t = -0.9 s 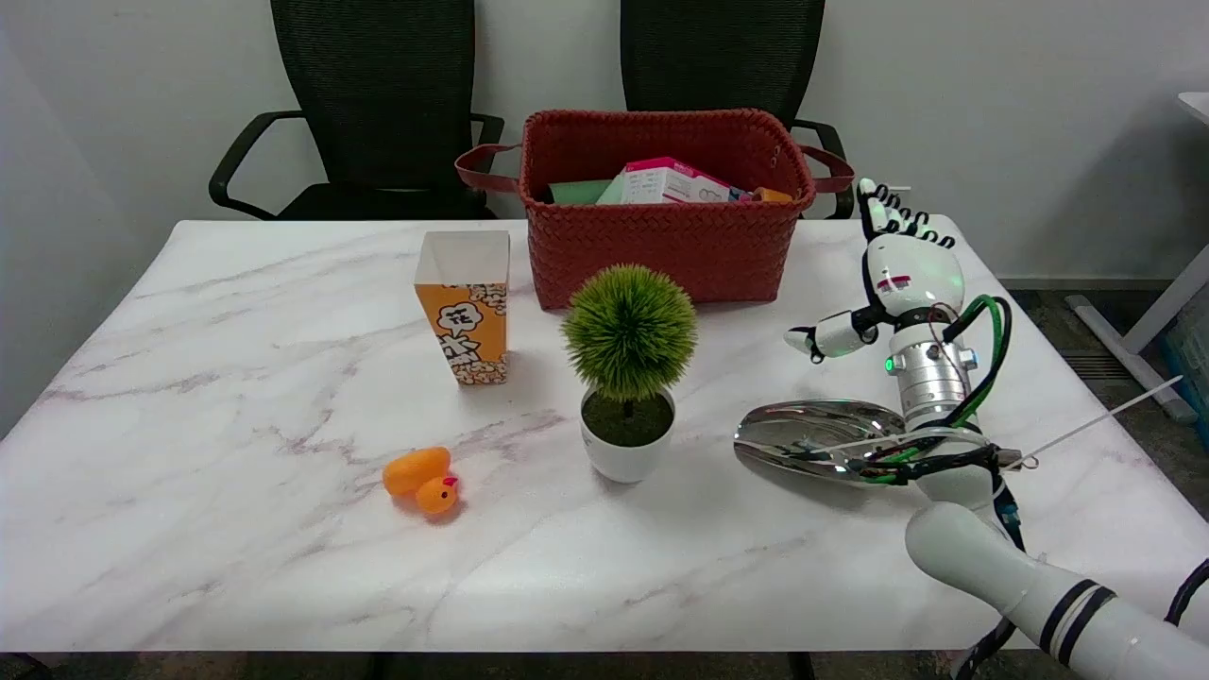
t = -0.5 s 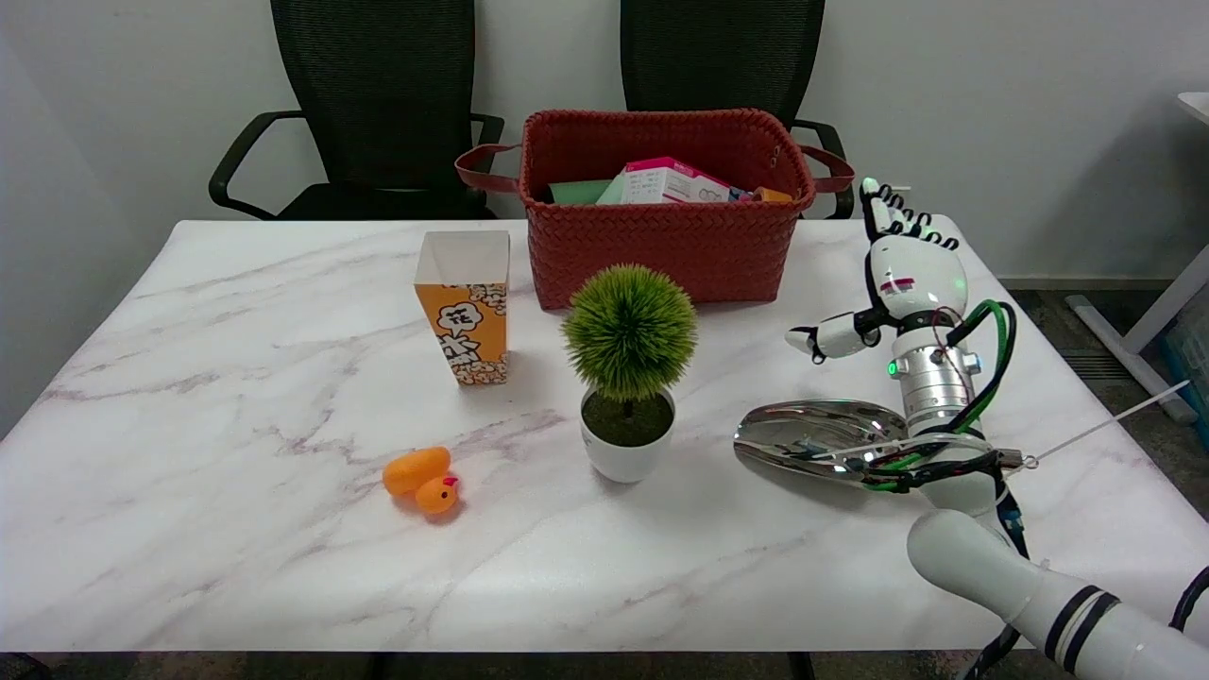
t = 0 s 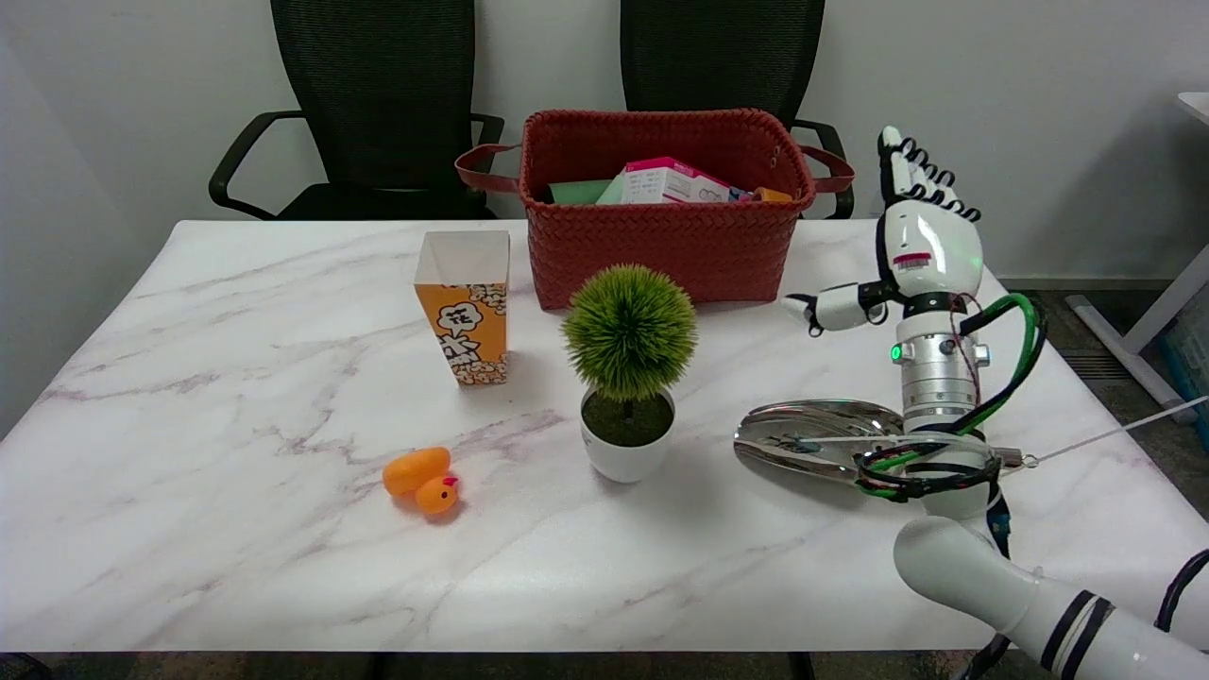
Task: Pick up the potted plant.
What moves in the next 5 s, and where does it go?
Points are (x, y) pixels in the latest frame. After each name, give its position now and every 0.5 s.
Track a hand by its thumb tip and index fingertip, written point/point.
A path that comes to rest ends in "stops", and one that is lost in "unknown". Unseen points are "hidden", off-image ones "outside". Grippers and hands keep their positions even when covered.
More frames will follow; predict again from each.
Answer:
white five-fingered robot hand: (784, 300)/(888, 128) (767, 267)/(923, 102) (762, 264)/(957, 113) (743, 305)/(930, 169) (717, 348)/(887, 217) (689, 390)/(843, 263) (661, 429)/(798, 308) (642, 436)/(763, 322) (628, 440)/(741, 329) (619, 444)/(722, 337) (606, 452)/(705, 346)

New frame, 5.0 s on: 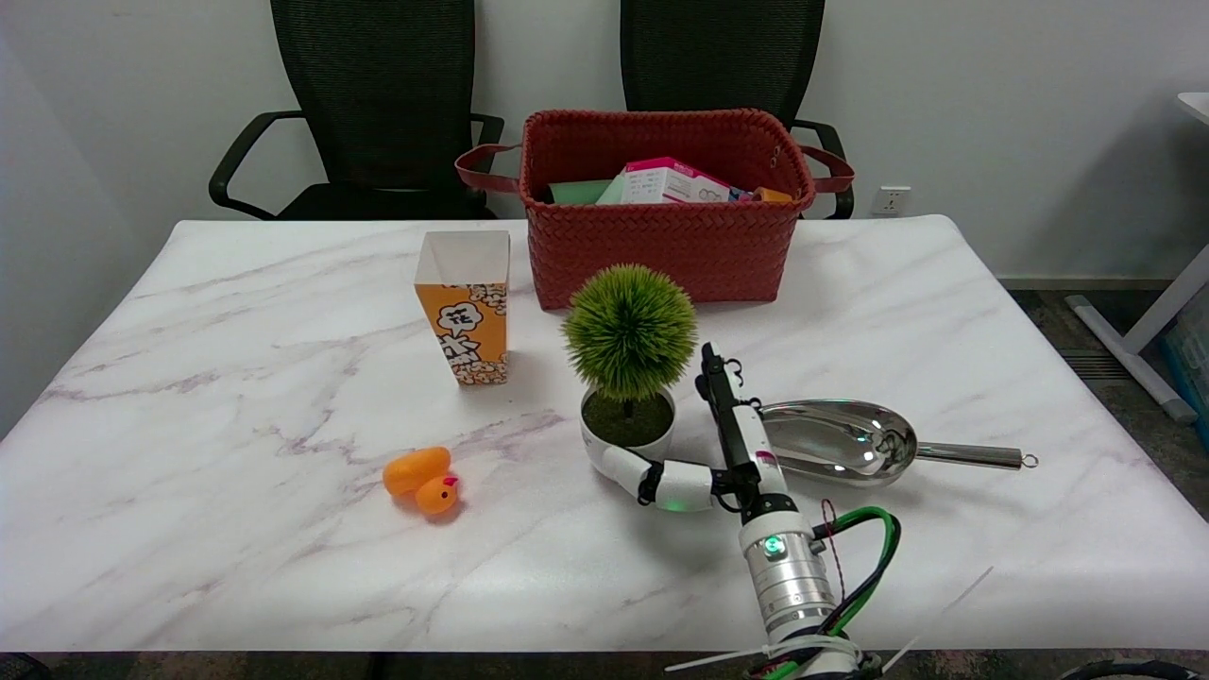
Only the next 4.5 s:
small potted plant: (629, 370) (629, 370) (629, 370) (629, 370) (629, 363) (628, 354) (623, 348) (623, 325) (628, 292) (634, 258)
white five-fingered robot hand: (606, 451)/(707, 346) (599, 457)/(689, 351) (596, 456)/(678, 354) (592, 455)/(669, 357) (589, 446)/(662, 358) (585, 436)/(646, 371) (584, 429)/(631, 381) (588, 411)/(632, 363) (596, 384)/(641, 333) (603, 357)/(650, 303)

